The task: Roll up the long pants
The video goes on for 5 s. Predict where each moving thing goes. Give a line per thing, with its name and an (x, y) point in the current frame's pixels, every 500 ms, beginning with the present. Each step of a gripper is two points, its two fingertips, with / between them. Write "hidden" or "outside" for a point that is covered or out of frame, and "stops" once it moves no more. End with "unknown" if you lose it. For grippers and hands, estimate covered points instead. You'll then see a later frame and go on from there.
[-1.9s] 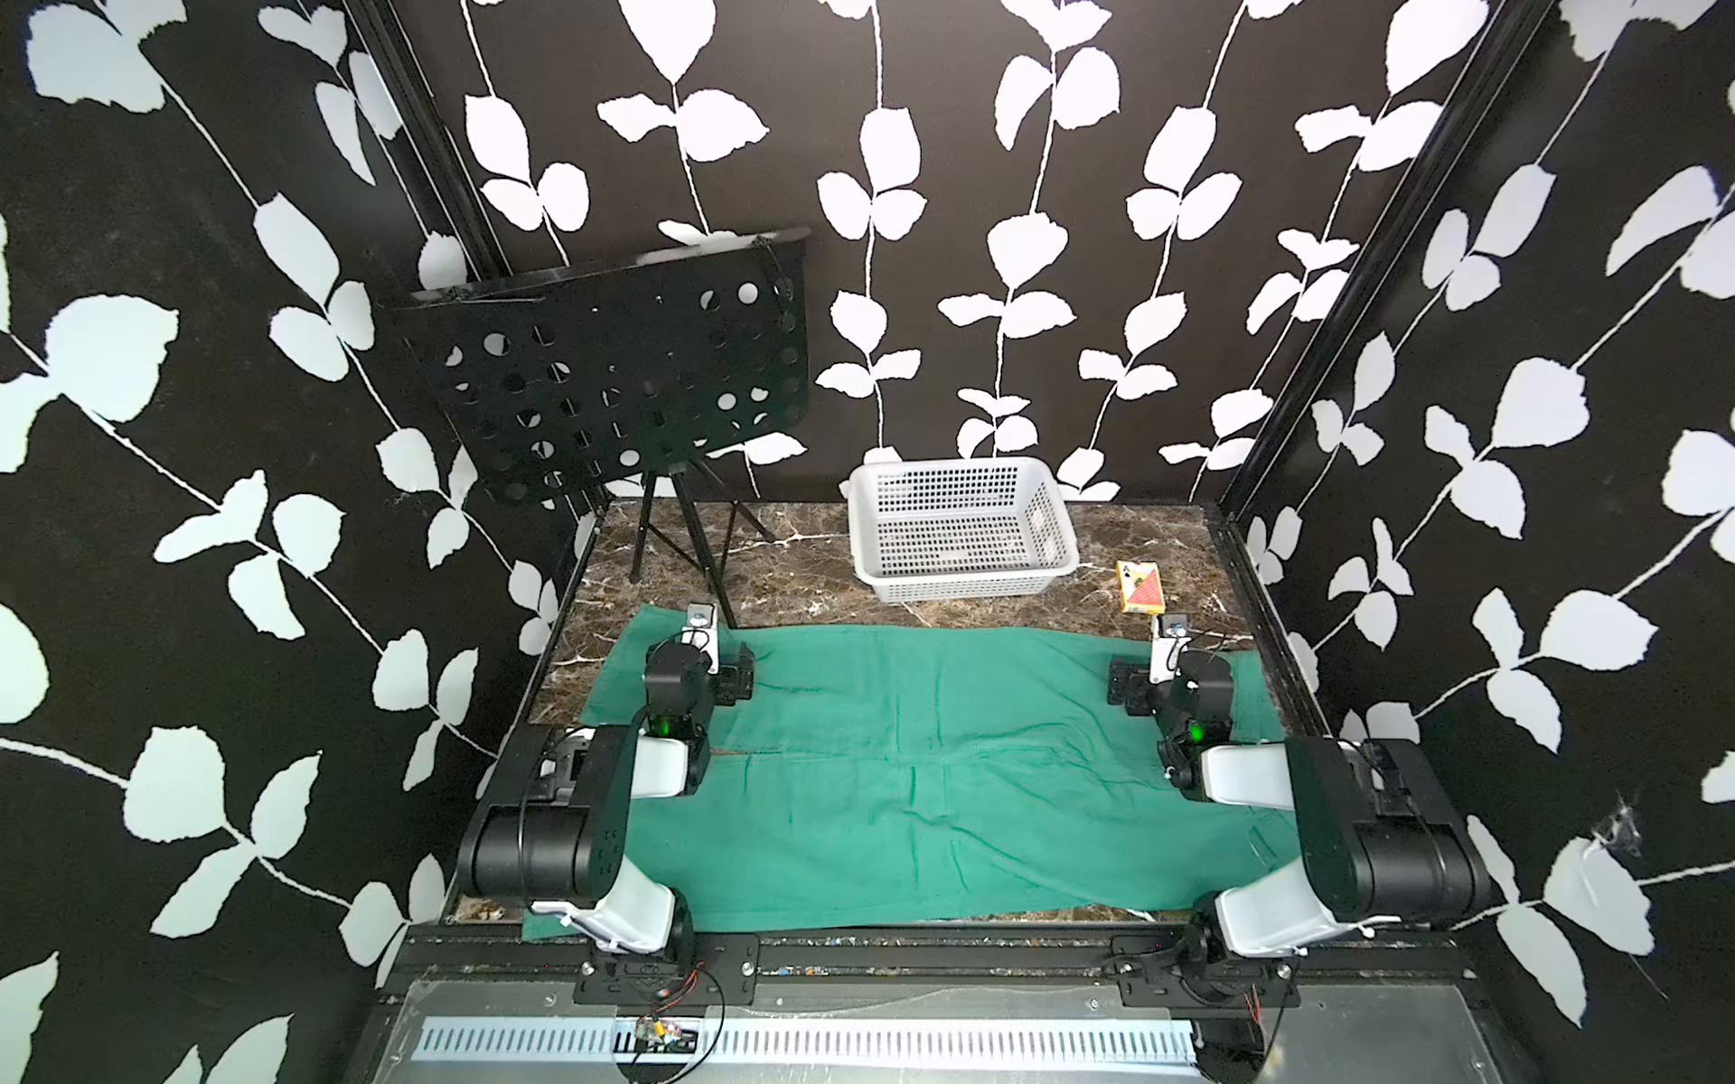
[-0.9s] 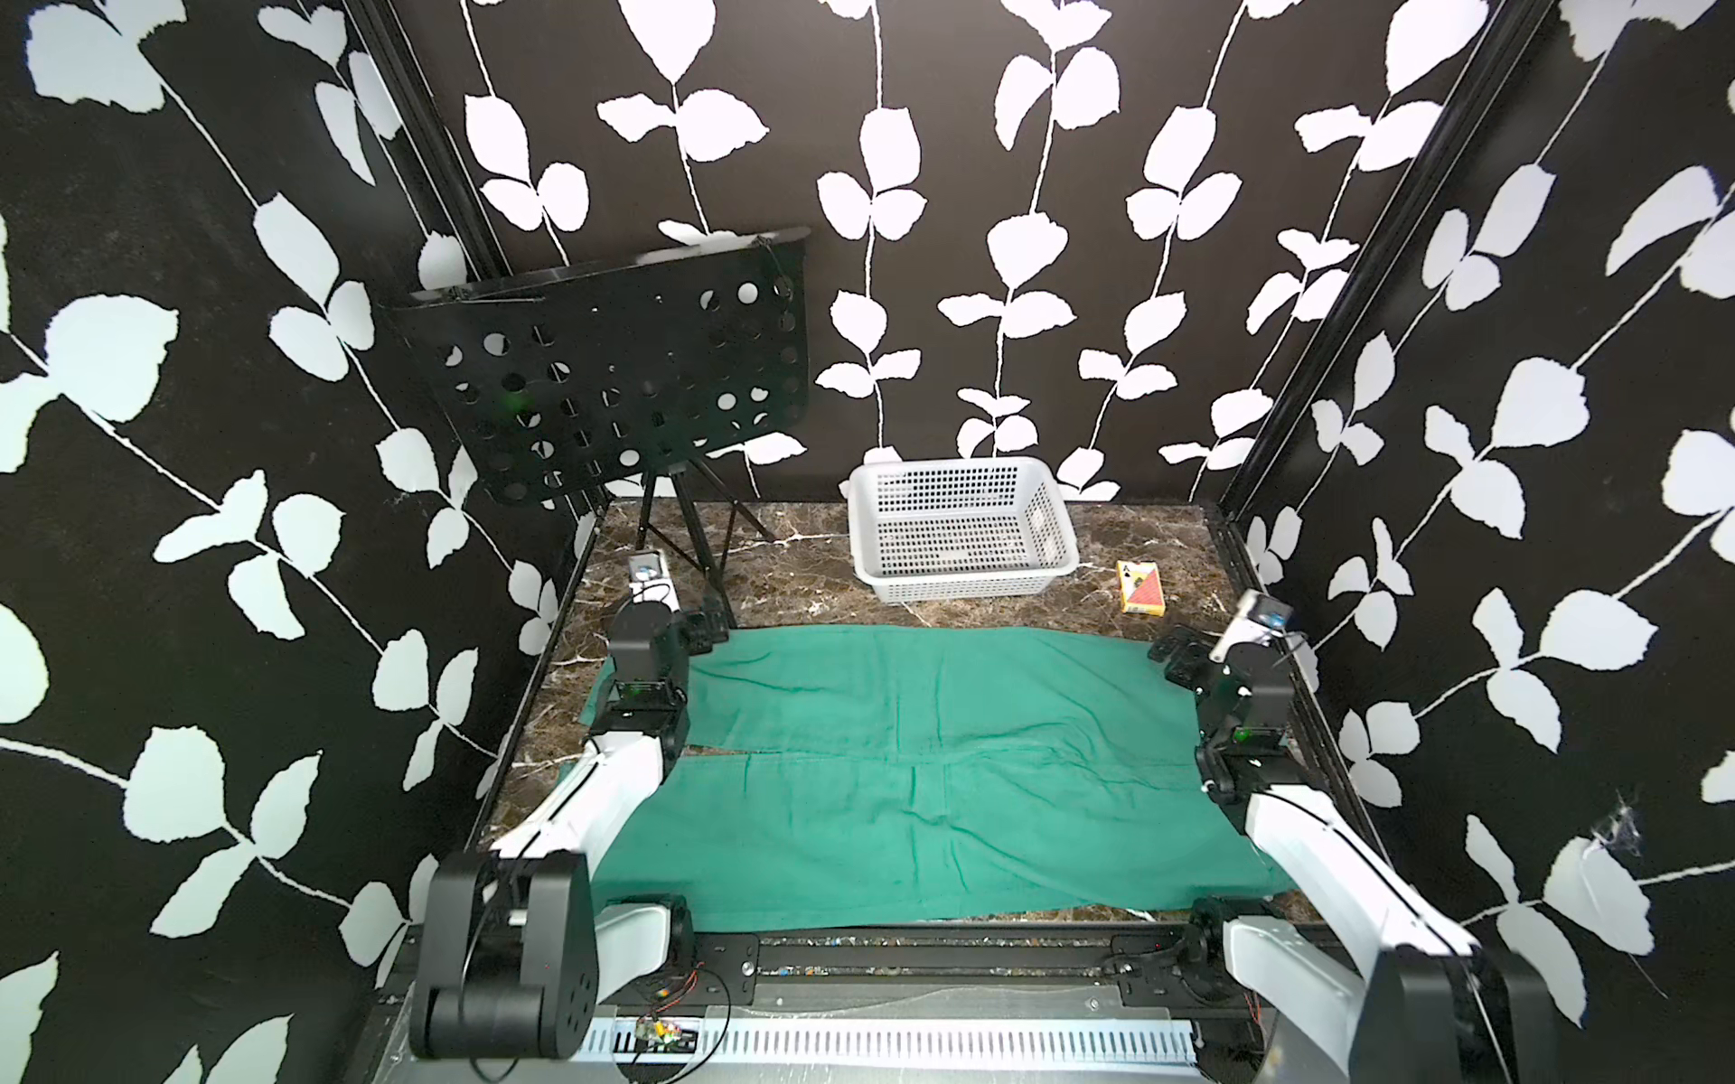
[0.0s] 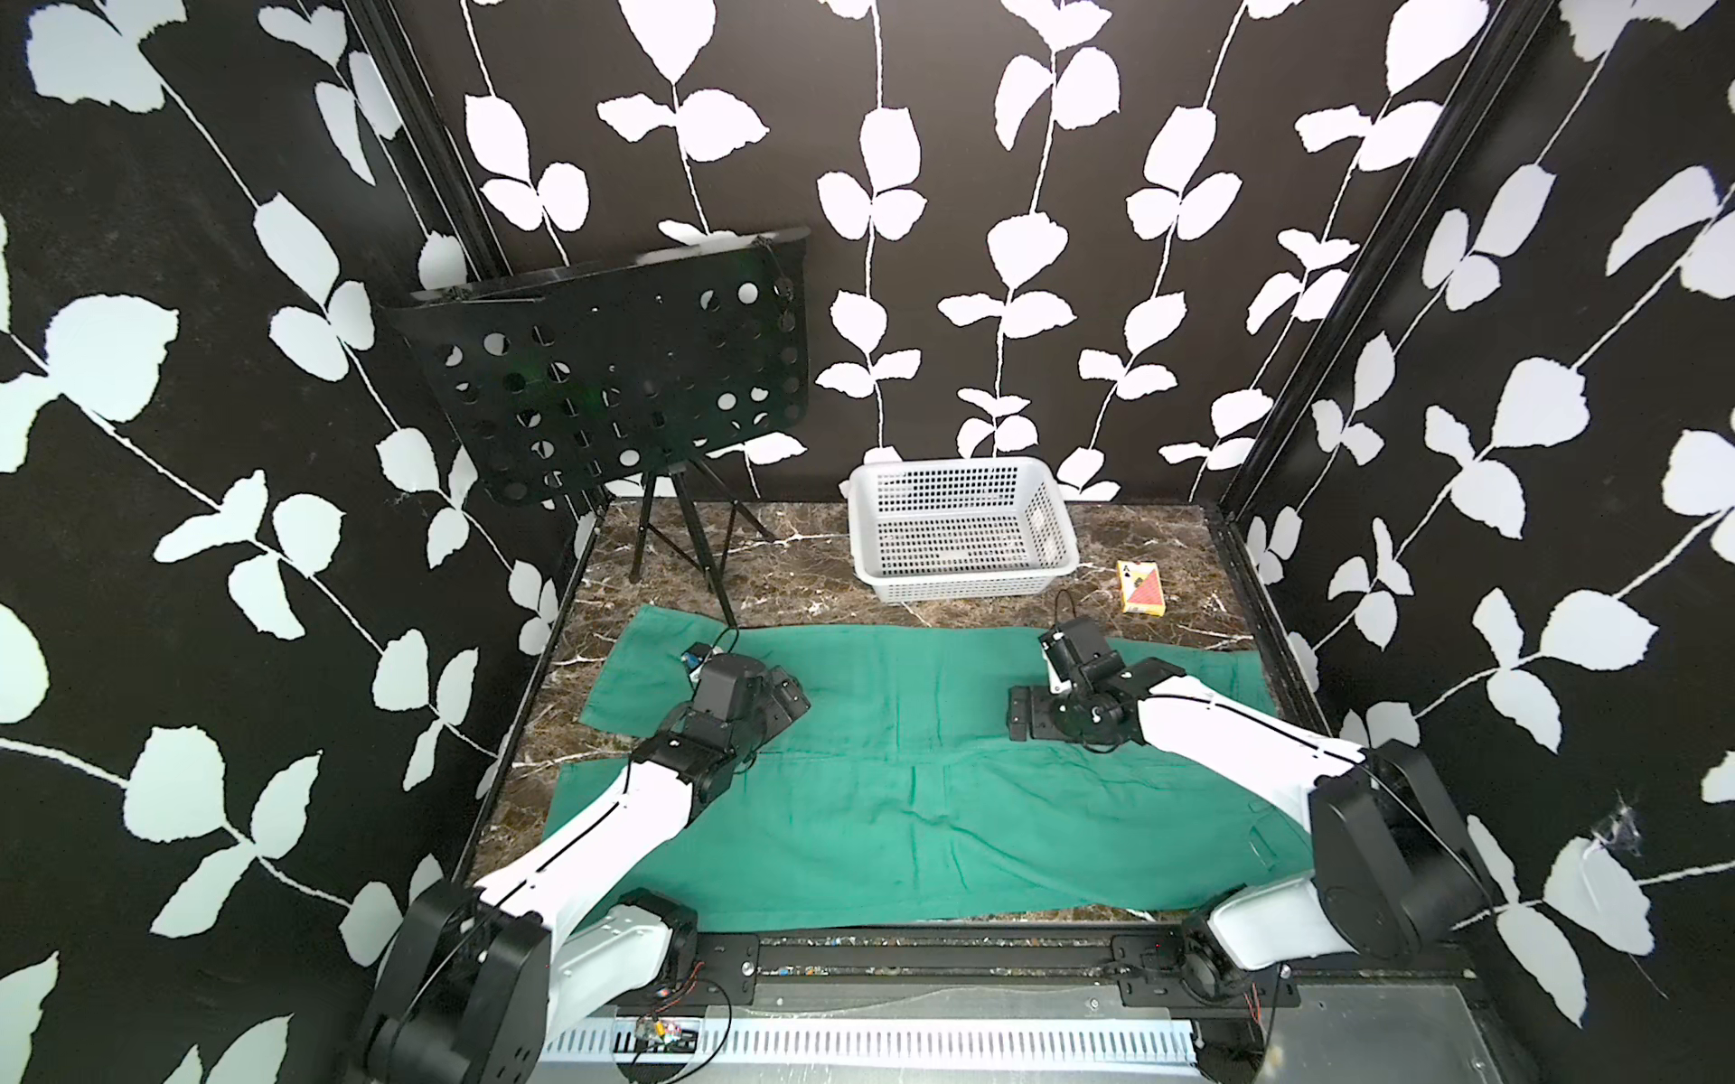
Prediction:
left gripper: (789, 680)/(805, 707) (808, 667)/(821, 691) (812, 664)/(803, 689) (696, 757)/(693, 782) (676, 785)/(654, 816) (672, 767)/(645, 799) (607, 873)/(580, 889) (588, 867)/(556, 881) (588, 862)/(561, 875) (591, 856)/(580, 864) (598, 849)/(587, 857)
right gripper: (1014, 696)/(1014, 732) (1030, 672)/(1030, 705) (1057, 670)/(1053, 702) (1035, 687)/(1033, 721) (1030, 691)/(1030, 726) (1033, 688)/(1033, 724) (1030, 688)/(1030, 724) (1033, 688)/(1033, 724) (1036, 688)/(1036, 724) (1065, 672)/(1057, 707) (1160, 714)/(1155, 757)

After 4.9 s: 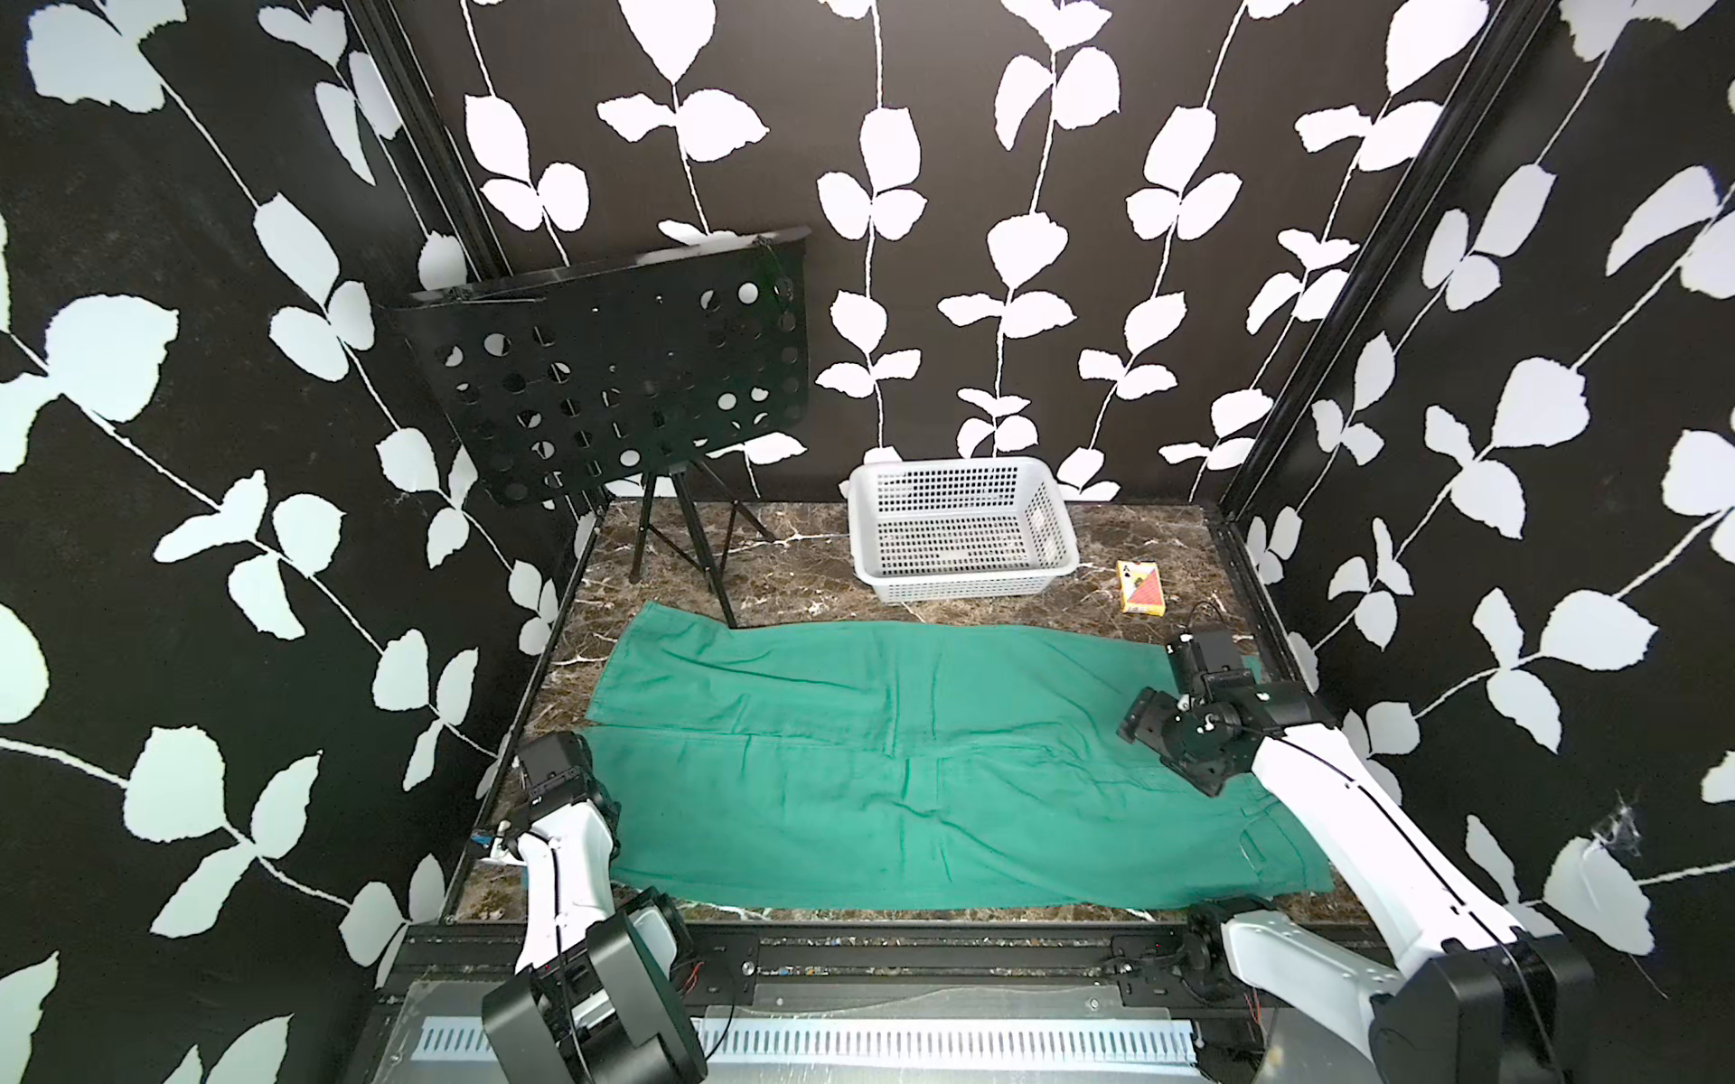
green long pants: (930, 764) (930, 764) (930, 764) (929, 760) (928, 755) (927, 751) (925, 736) (922, 710) (922, 695) stops
left gripper: (596, 851)/(586, 859) (602, 843)/(594, 851) (602, 843)/(594, 851) (595, 835)/(587, 843) (588, 827)/(580, 835) (573, 812)/(567, 820) (569, 756)/(564, 764) (589, 664)/(584, 672) (607, 638)/(601, 647) (623, 622)/(617, 632) (636, 644)/(627, 665)
right gripper: (1141, 696)/(1125, 732) (1236, 786)/(1277, 859) (1269, 829)/(1288, 889) (1270, 830)/(1285, 878) (1271, 832)/(1283, 866) (1290, 828)/(1299, 850) (1299, 780)/(1304, 794) (1271, 686)/(1277, 700) (1244, 650)/(1251, 663) (1201, 621)/(1209, 636) (1094, 623)/(1102, 643)

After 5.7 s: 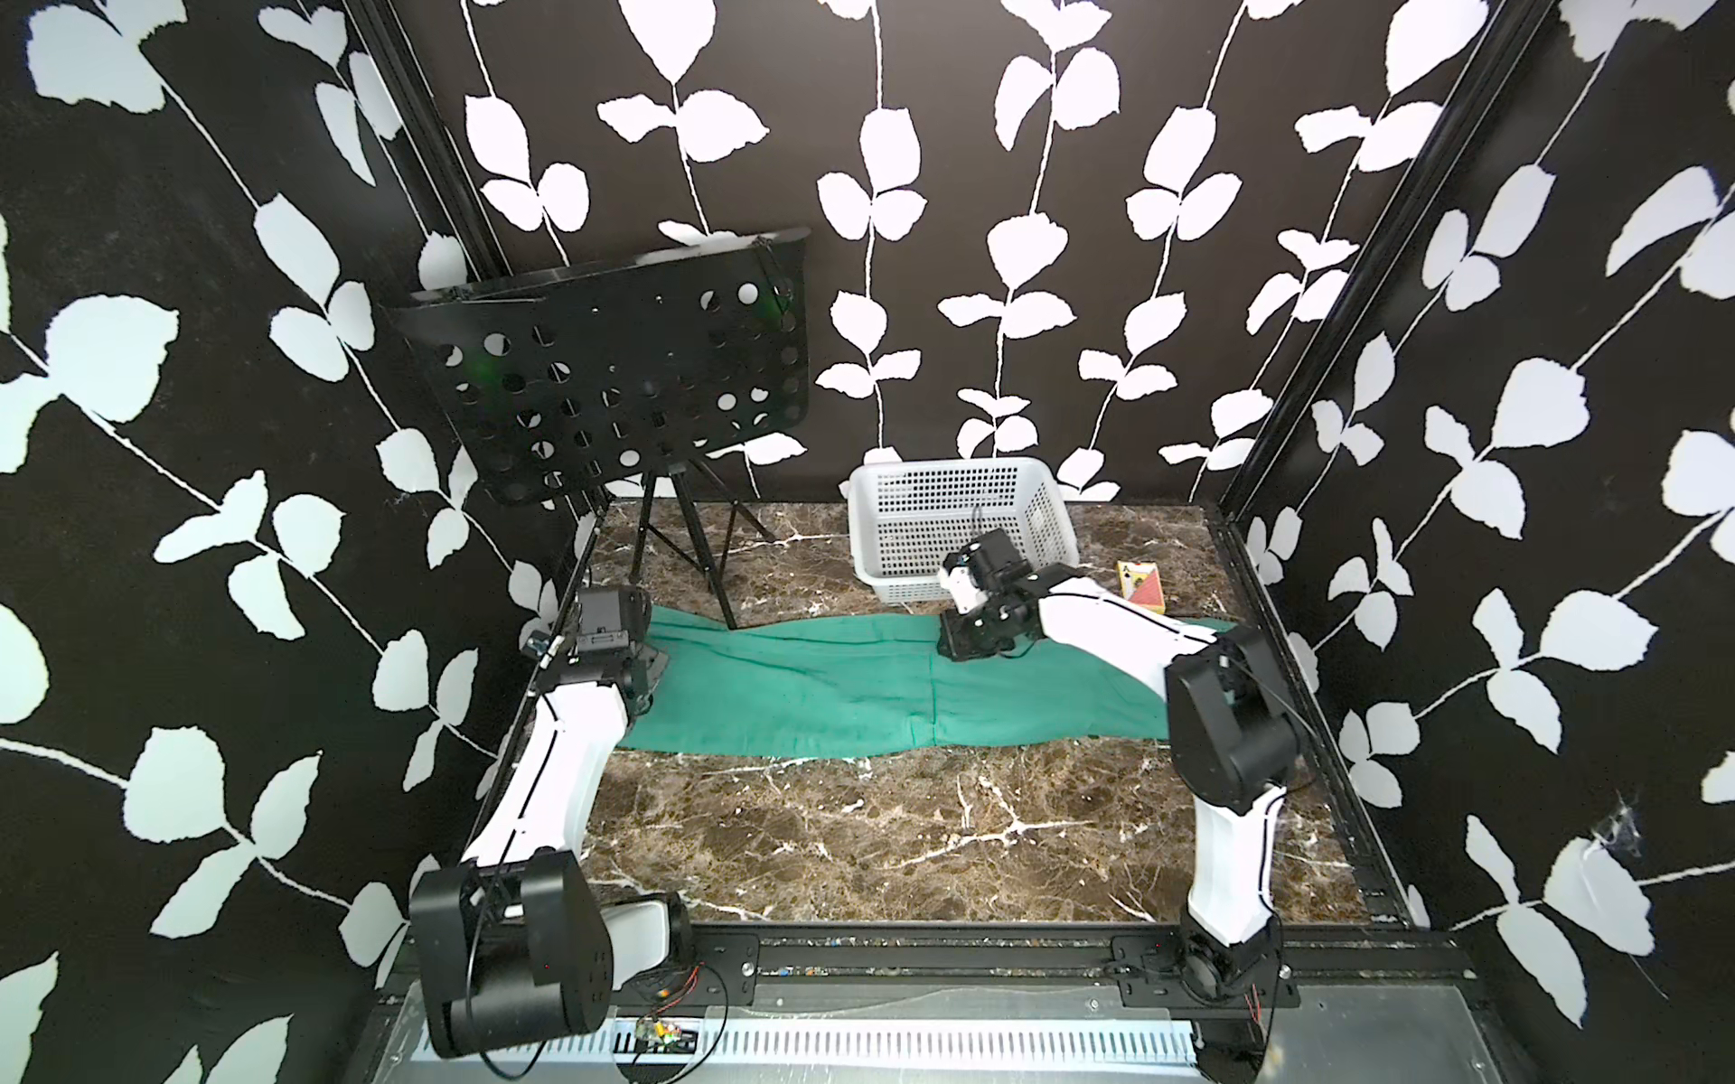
green long pants: (927, 683) (927, 683) (927, 683) (927, 683) (927, 683) (925, 685) (923, 687) (917, 693) (894, 719) (908, 732) (943, 751)
left gripper: (653, 675)/(640, 710) (649, 696)/(636, 733) (645, 709)/(631, 747) (646, 715)/(632, 752) (652, 718)/(636, 755) (658, 718)/(643, 752) (663, 718)/(650, 747) (660, 724)/(649, 748) (627, 753)/(617, 775) (629, 737)/(615, 762) (661, 718)/(642, 756)
right gripper: (943, 626)/(951, 653) (926, 636)/(936, 665) (912, 625)/(923, 651) (903, 621)/(914, 646) (894, 632)/(905, 656) (968, 640)/(973, 665) (1063, 647)/(1060, 674) (1144, 659)/(1139, 686) (1169, 688)/(1182, 713) (1198, 710)/(1214, 737) (1204, 710)/(1225, 743)

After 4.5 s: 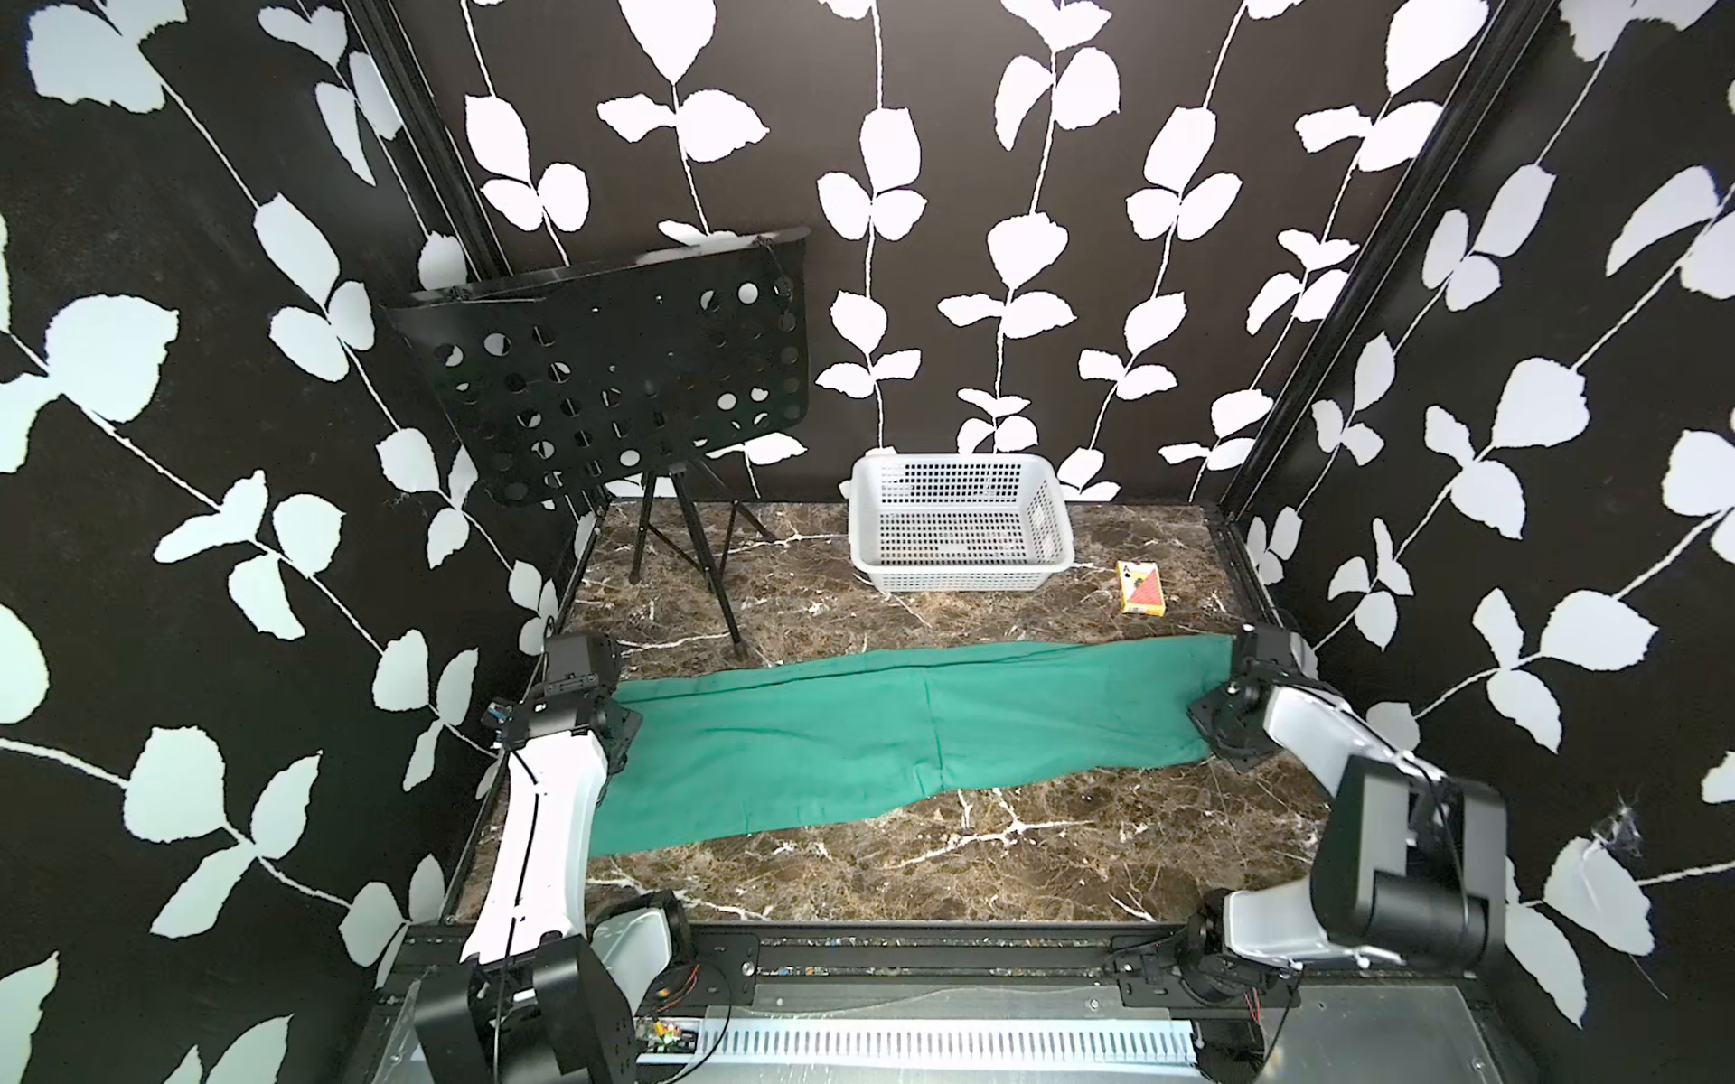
green long pants: (908, 732) (943, 751) (949, 751) (949, 751) (949, 751) (948, 749) (942, 741) (938, 734) (938, 732) (927, 745) (905, 762)
left gripper: (629, 737)/(615, 762) (661, 718)/(642, 756) (697, 702)/(664, 759) (699, 702)/(664, 761) (700, 702)/(664, 762) (702, 702)/(664, 762) (692, 705)/(654, 767) (655, 723)/(612, 794) (661, 748)/(610, 821) (629, 770)/(602, 813) (599, 767)/(594, 778)
right gripper: (1198, 710)/(1214, 737) (1204, 710)/(1225, 743) (927, 691)/(957, 721) (898, 687)/(932, 712) (894, 696)/(925, 715) (902, 695)/(925, 712) (899, 676)/(918, 693) (911, 663)/(932, 686) (938, 683)/(957, 713) (957, 677)/(976, 710) (984, 675)/(998, 710)

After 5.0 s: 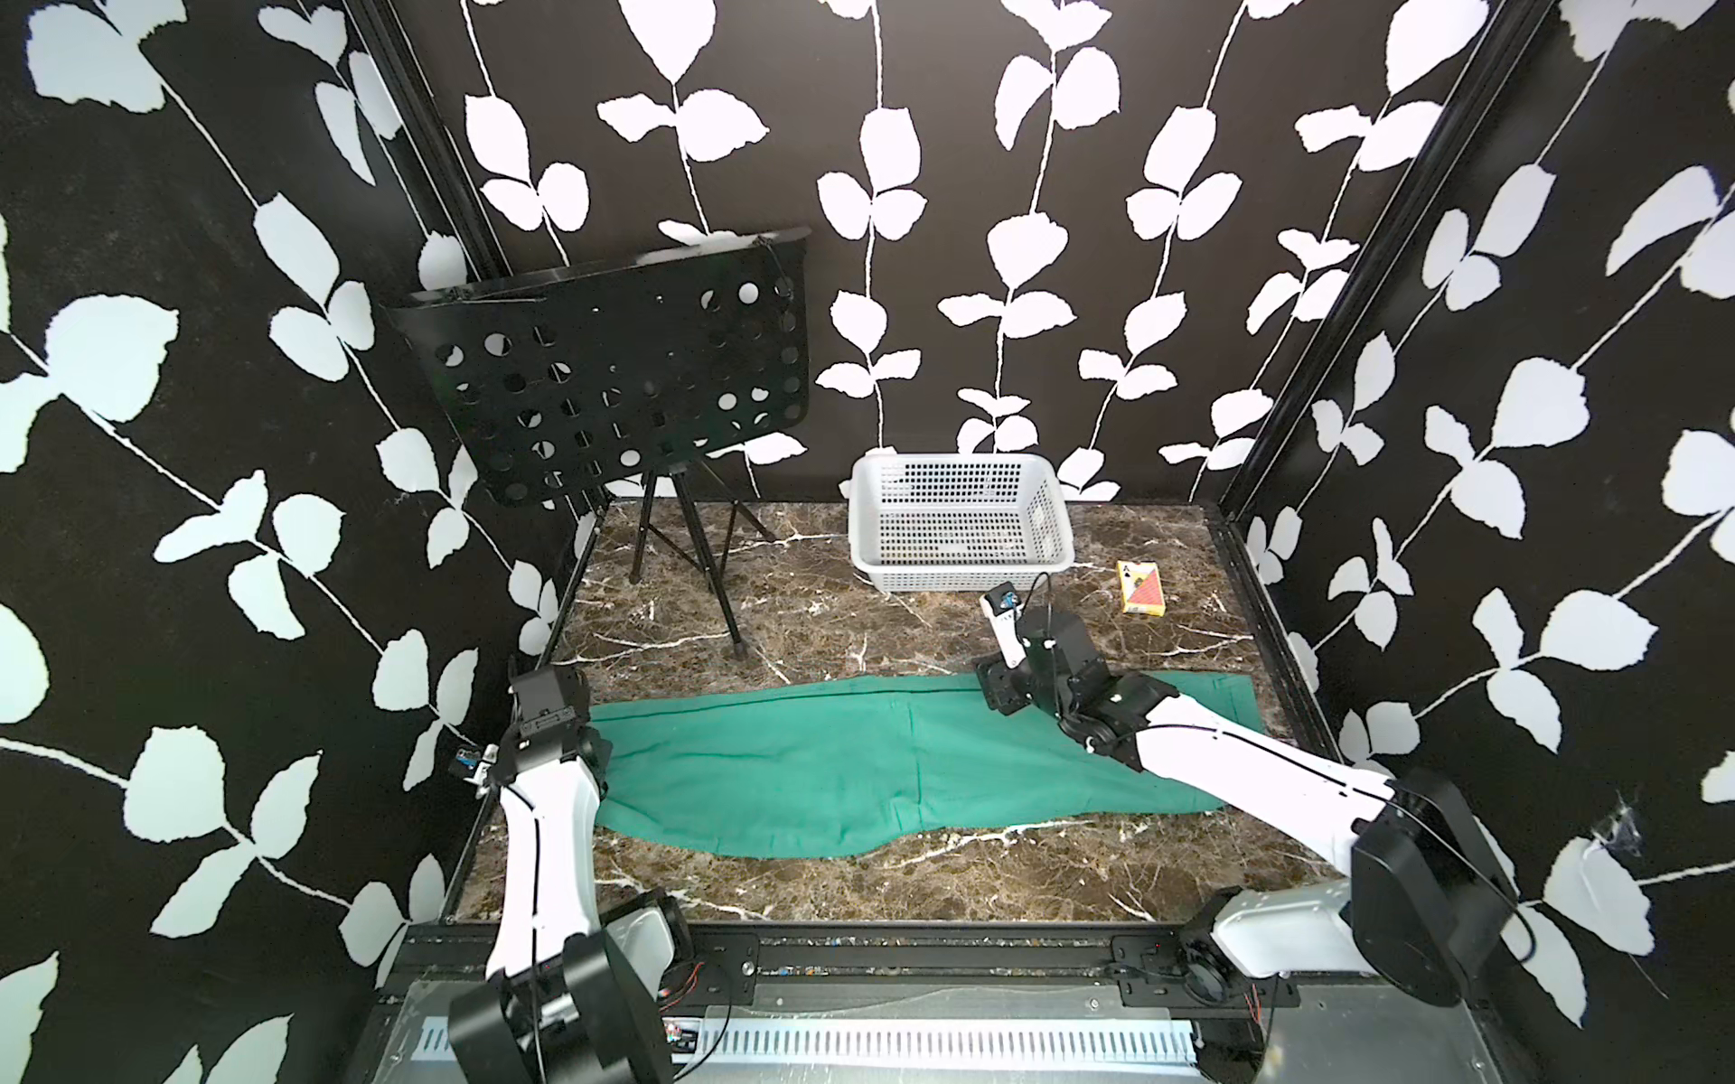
green long pants: (905, 762) (933, 758) (977, 752) (1028, 746) (1052, 748) (1057, 746) (1057, 745) (1032, 745) (956, 745) (911, 745) (911, 745)
left gripper: (599, 767)/(594, 778) (657, 724)/(652, 735) (803, 676)/(796, 686) (995, 634)/(985, 645) (1117, 657)/(1090, 683) (1025, 649)/(993, 679) (923, 706)/(916, 740) (886, 751)/(879, 780) (812, 736)/(799, 763) (781, 696)/(775, 729) (851, 664)/(838, 694)
right gripper: (984, 675)/(998, 710) (1032, 671)/(1042, 708) (1098, 649)/(1100, 687) (1171, 622)/(1162, 660) (1207, 630)/(1197, 670) (1200, 621)/(1187, 662) (1144, 615)/(1134, 655) (1107, 628)/(1099, 664) (1046, 640)/(1037, 672) (992, 656)/(987, 680) (976, 669)/(971, 680)

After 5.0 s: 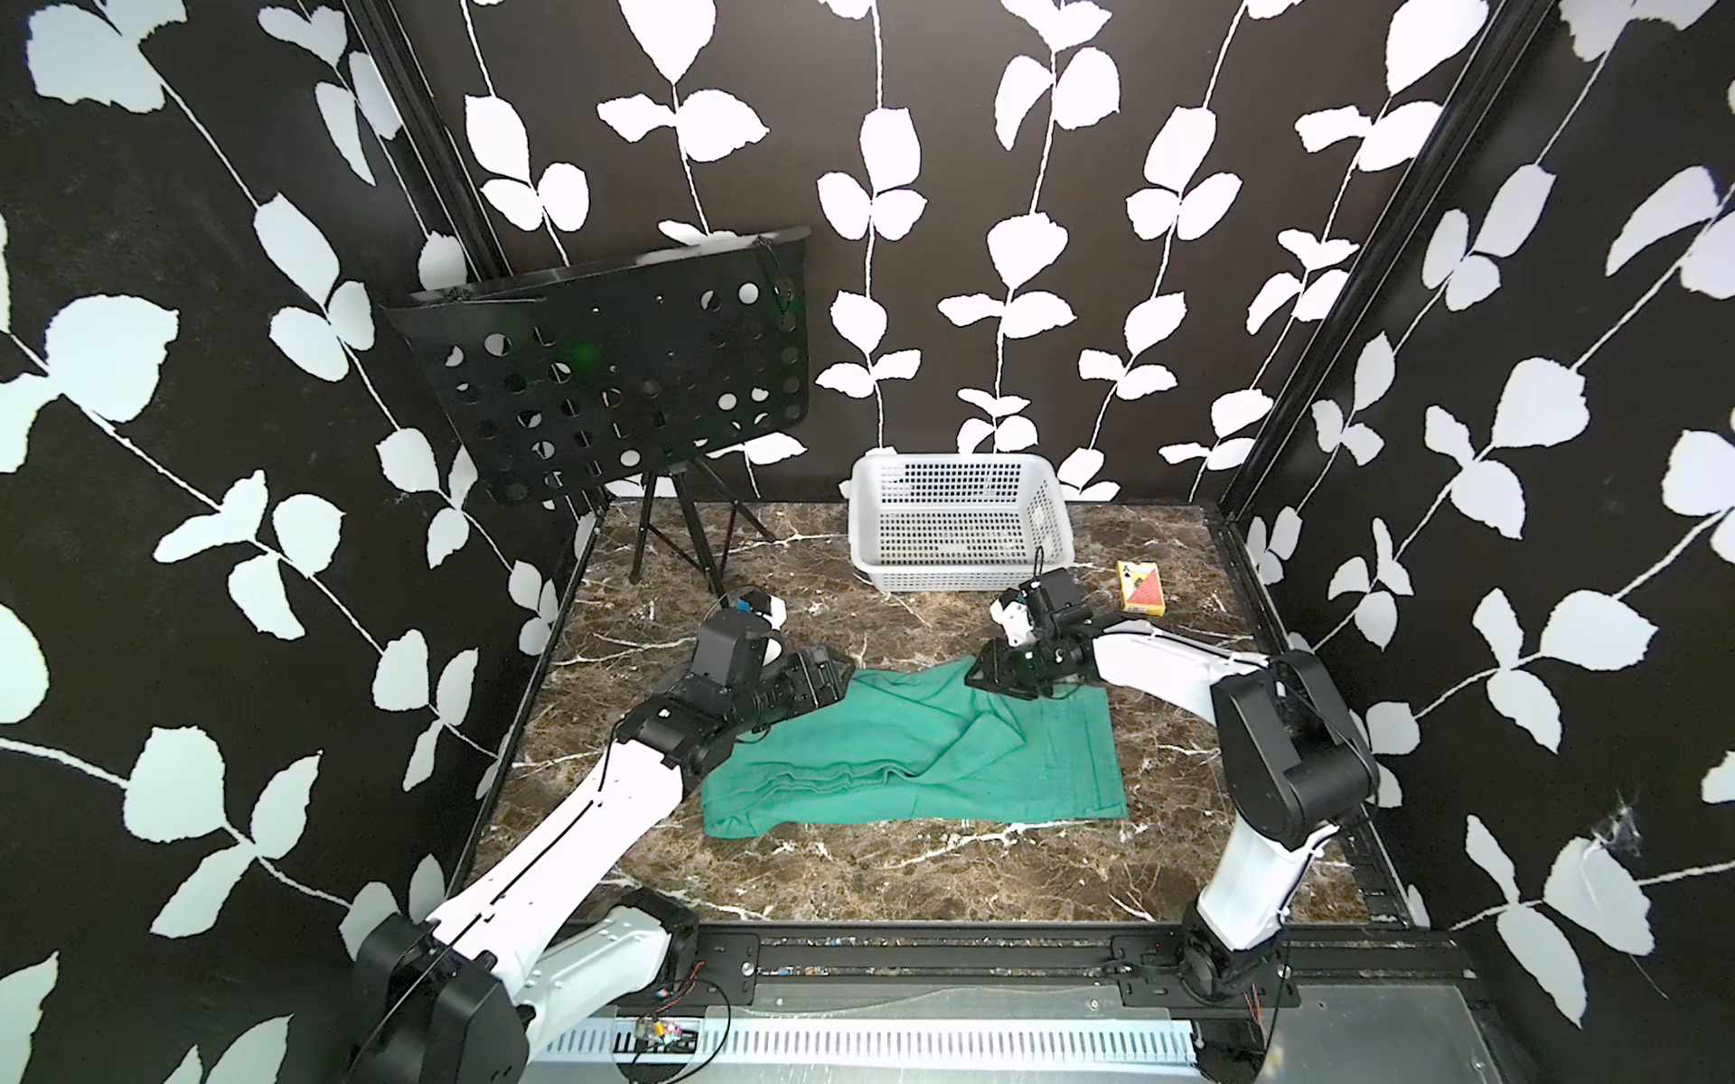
green long pants: (911, 745) (924, 734) (941, 730) (955, 732) (960, 732) (960, 732) (961, 731) (968, 732) (983, 740) (998, 748) (1000, 750)
left gripper: (851, 664)/(838, 694) (922, 680)/(900, 718) (1020, 753)/(982, 787) (1046, 800)/(1008, 826) (1041, 811)/(1007, 831) (1032, 805)/(1014, 819) (1032, 791)/(1021, 803) (1046, 780)/(1029, 795) (1074, 804)/(1040, 824) (1101, 829)/(1052, 854) (979, 697)/(962, 723)
right gripper: (976, 669)/(971, 680) (1003, 642)/(1003, 653) (1046, 651)/(1046, 662) (1058, 653)/(1058, 663) (1063, 650)/(1063, 661) (1063, 650)/(1063, 661) (1067, 645)/(1067, 656) (1087, 648)/(1087, 659) (1119, 675)/(1119, 689) (1152, 702)/(1152, 718) (1148, 710)/(1144, 733)

